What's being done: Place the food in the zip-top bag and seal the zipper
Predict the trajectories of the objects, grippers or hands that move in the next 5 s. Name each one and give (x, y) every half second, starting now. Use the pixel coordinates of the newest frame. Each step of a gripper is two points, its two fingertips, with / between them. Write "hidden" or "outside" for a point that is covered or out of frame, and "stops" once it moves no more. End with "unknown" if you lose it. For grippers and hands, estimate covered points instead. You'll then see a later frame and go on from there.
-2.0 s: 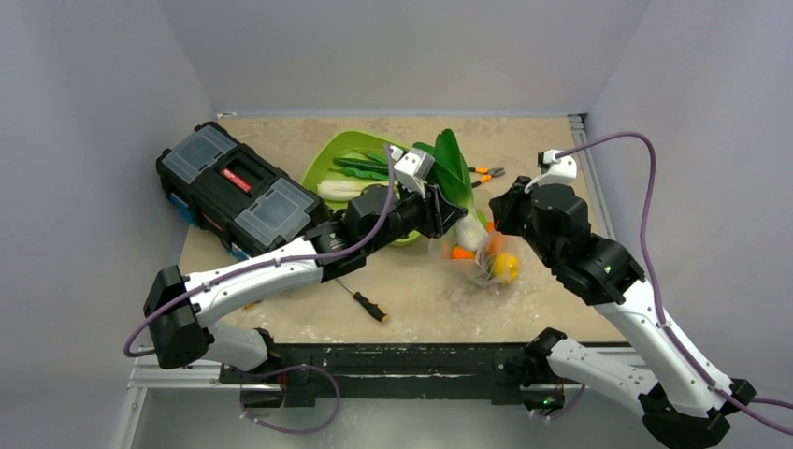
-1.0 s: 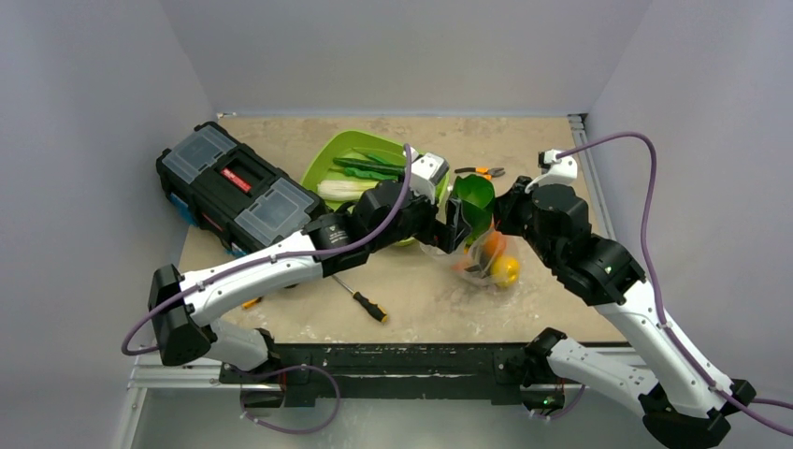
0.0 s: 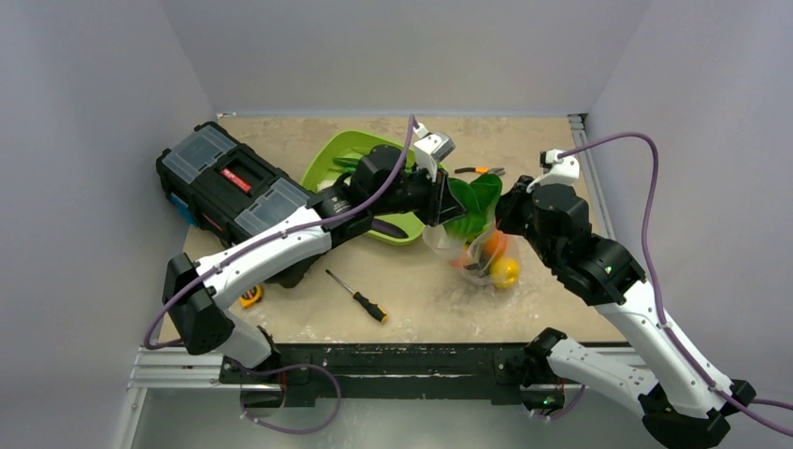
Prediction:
clear zip-top bag: (477, 252) (476, 249) (476, 251) (479, 251) (483, 247) (484, 248) (493, 253) (501, 259) (491, 259) (482, 258) (477, 257)
bok choy: (472, 213) (461, 186) (463, 206) (472, 217) (479, 234) (480, 237) (488, 243) (500, 253) (496, 255) (484, 252) (476, 249)
yellow lemon: (504, 272) (504, 272) (507, 269) (508, 270) (512, 269) (514, 273) (523, 279) (532, 290) (517, 298) (503, 297) (501, 296)
small orange fruit: (463, 259) (460, 256) (458, 256) (461, 257) (466, 258) (467, 260) (475, 268) (483, 274) (471, 274) (460, 273) (457, 273)
orange-red peach: (494, 243) (494, 243) (494, 241) (497, 241) (498, 244) (499, 247) (509, 252) (523, 260) (511, 261) (499, 259) (496, 259)
robot's left gripper: (463, 208)/(466, 210) (454, 183)/(456, 183) (456, 205)/(458, 204) (465, 216)/(467, 215) (476, 229)/(477, 229) (474, 232)/(476, 231) (481, 231)/(482, 230) (492, 241)/(493, 240) (466, 245)/(499, 242) (448, 239)/(480, 244) (451, 205)/(472, 212)

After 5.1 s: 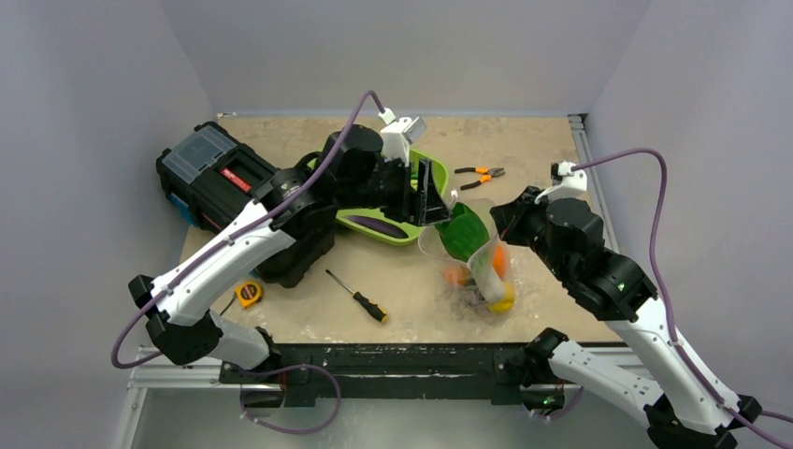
clear zip-top bag: (476, 257) (477, 256) (478, 256) (478, 255) (475, 249) (483, 241) (504, 243) stops
bok choy: (475, 248) (475, 248) (475, 248) (475, 248) (474, 240) (484, 230) (505, 233) stops
yellow lemon: (501, 296) (501, 296) (501, 296) (501, 296) (490, 294) (493, 289) (527, 290) (520, 292) (535, 293) (520, 291) (525, 292)
small orange fruit: (456, 273) (456, 273) (457, 273) (458, 272) (457, 266) (469, 261) (494, 263) (492, 258) (501, 264) (489, 260) (493, 262)
orange-red peach: (496, 259) (496, 259) (497, 259) (498, 259) (494, 253) (499, 246) (523, 253) (525, 254) (533, 254) (522, 252) (526, 254)
robot's left gripper: (430, 209)/(451, 215) (428, 240)/(440, 243) (426, 246)/(440, 249) (413, 224)/(433, 229) (431, 243)/(434, 243) (476, 220)/(477, 220) (473, 236)/(473, 236) (467, 227)/(481, 225) (416, 185)/(438, 183) (378, 203)/(407, 186) (379, 227)/(398, 207)
robot's right gripper: (493, 208)/(495, 208) (493, 207)/(495, 207) (495, 206)/(497, 207) (499, 206)/(501, 207) (500, 207)/(502, 207) (515, 190)/(517, 191) (520, 202)/(523, 202) (538, 201)/(541, 202) stops

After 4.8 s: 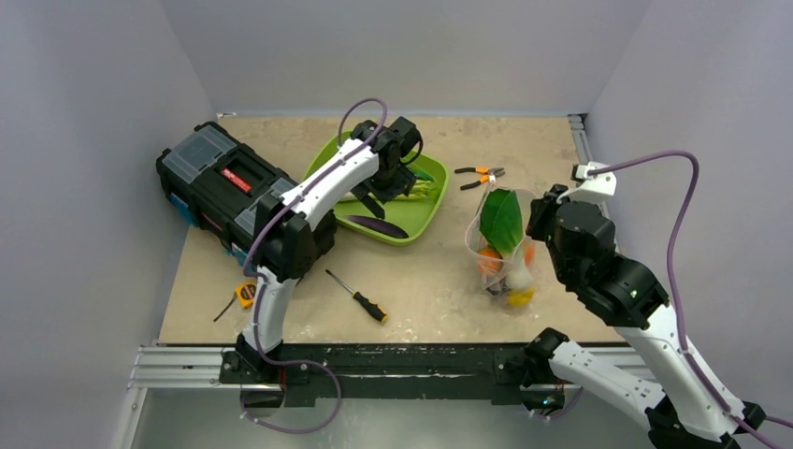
clear zip-top bag: (503, 246) (510, 249) (508, 249) (506, 249) (499, 248) (486, 246) (478, 244) stops
bok choy: (507, 236) (514, 241) (513, 241) (511, 241) (502, 240) (488, 239) (476, 236) stops
purple eggplant: (378, 226) (378, 226) (380, 222) (384, 212) (398, 215) (417, 245) (435, 265) (453, 264) (464, 252) (470, 243) (471, 250)
yellow lemon: (520, 291) (534, 294) (532, 294) (529, 295) (523, 289) (512, 279) (503, 271) stops
small orange fruit: (491, 260) (499, 265) (498, 265) (496, 264) (490, 264) (479, 264) (471, 264) (468, 263) (471, 262) (468, 260) hidden
orange-red peach: (523, 253) (533, 256) (531, 255) (528, 254) (518, 247) (501, 235) (487, 228) stops
robot's left gripper: (382, 217)/(404, 197) (382, 236)/(398, 216) (379, 238)/(387, 226) (380, 221)/(392, 209) (391, 218)/(410, 215) (417, 258)/(427, 264) (428, 276)/(438, 276) (448, 275)/(460, 267) (460, 261)/(473, 250) (464, 248)/(480, 234) (455, 246)/(479, 229)
robot's right gripper: (535, 200)/(537, 200) (539, 202)/(541, 202) (536, 202)/(538, 202) (536, 202)/(538, 202) (529, 202)/(531, 202) (507, 199)/(510, 199) (487, 194)/(489, 193) stops

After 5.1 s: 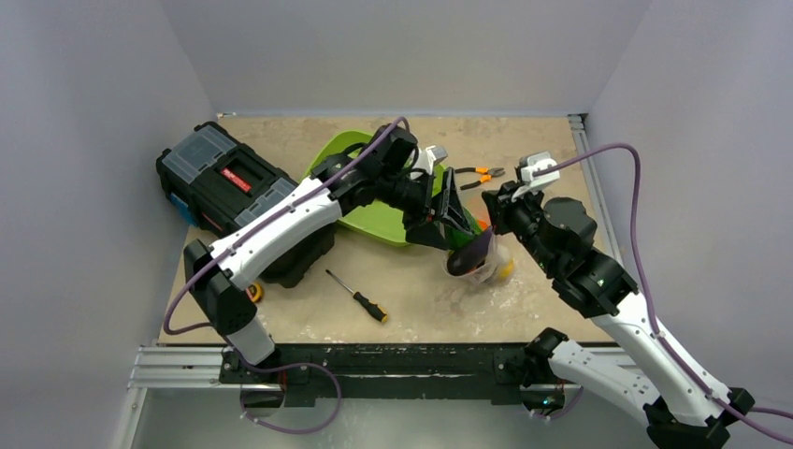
purple eggplant: (471, 252) (470, 253) (470, 253) (472, 251) (478, 243) (492, 239) (497, 243) stops
yellow lemon: (502, 267) (502, 267) (502, 267) (501, 268) (501, 266) (488, 276) (494, 281) (502, 267) (499, 268) (499, 276) (499, 277)
small orange fruit: hidden hidden hidden hidden hidden (457, 265) (469, 262) (477, 252) (474, 254) (473, 262) (474, 263)
robot's left gripper: (448, 246)/(472, 233) (435, 249)/(452, 262) (434, 248)/(445, 251) (441, 256)/(443, 256) (452, 230)/(453, 230) (463, 225)/(463, 225) (468, 220)/(469, 219) (468, 214)/(469, 213) (458, 232)/(459, 231) (462, 230)/(463, 230) (464, 229)/(465, 228)
robot's right gripper: (484, 192)/(486, 191) (483, 191)/(485, 190) (484, 190)/(486, 189) (484, 190)/(486, 189) (504, 181)/(507, 181) (495, 190)/(497, 189) (502, 176)/(504, 176) (503, 173)/(506, 173) (495, 190)/(503, 188) (494, 171)/(520, 161) (468, 211)/(481, 204)

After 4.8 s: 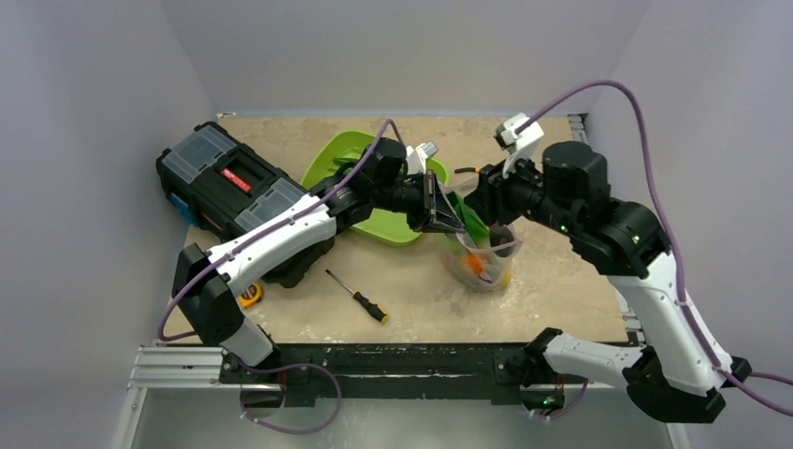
purple eggplant: (501, 239) (502, 239) (503, 241) (502, 244) (499, 246) (500, 246) (501, 246) (503, 241) (488, 220) (481, 226) (476, 244)
small orange fruit: (473, 263) (475, 263) (473, 264) (468, 261) (468, 259) (468, 255) (467, 252) (468, 253) (468, 254) (464, 254) (460, 254)
robot's left gripper: (464, 229)/(464, 228) (464, 229)/(465, 229) (468, 229)/(469, 228) (471, 228)/(472, 227) (472, 226)/(472, 226) (473, 225)/(473, 225) (472, 231)/(473, 230) (473, 230)/(473, 230) (466, 232)/(466, 231) (450, 217)/(450, 217) (442, 216)/(443, 216)
robot's right gripper: (467, 197)/(482, 187) (483, 222)/(499, 216) (488, 230)/(513, 224) (490, 244)/(513, 239) (484, 243)/(509, 244) (497, 245)/(517, 249) (491, 259)/(516, 265) (497, 253)/(518, 257) (483, 231)/(504, 233) (480, 242)/(499, 243) (481, 259)/(499, 259)

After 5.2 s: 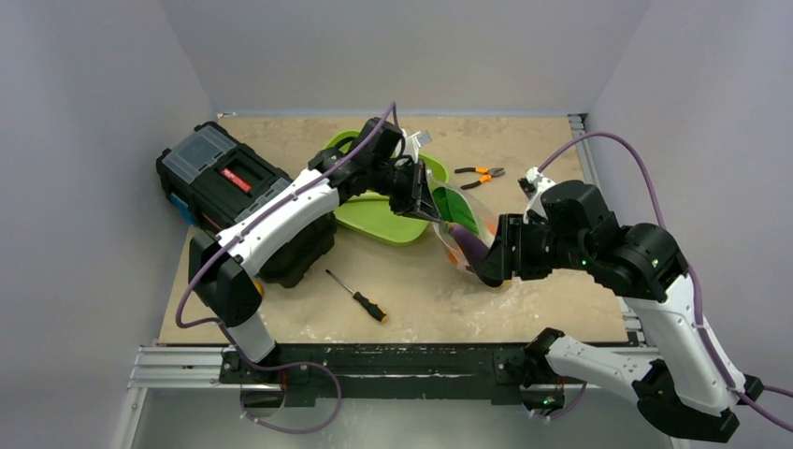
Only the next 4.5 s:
purple eggplant: (475, 254) (464, 242) (462, 229) (466, 216) (465, 216) (473, 223) (479, 228) stops
orange-red peach: (488, 233) hidden hidden hidden hidden (445, 254) (444, 253) (443, 254) (442, 254) (437, 260)
robot's left gripper: (439, 218)/(440, 218) (442, 222)/(443, 222) (447, 223)/(448, 223) (449, 222)/(450, 222) (453, 217)/(454, 217) (454, 219)/(455, 219) (456, 219)/(457, 218) stops
robot's right gripper: (480, 267)/(497, 266) (457, 256)/(475, 256) (457, 234)/(476, 234) (456, 218)/(474, 217) (465, 234)/(482, 231) (470, 213)/(495, 207) (461, 208)/(465, 207) (475, 235)/(480, 234) (467, 216)/(478, 214) (464, 214)/(477, 212)

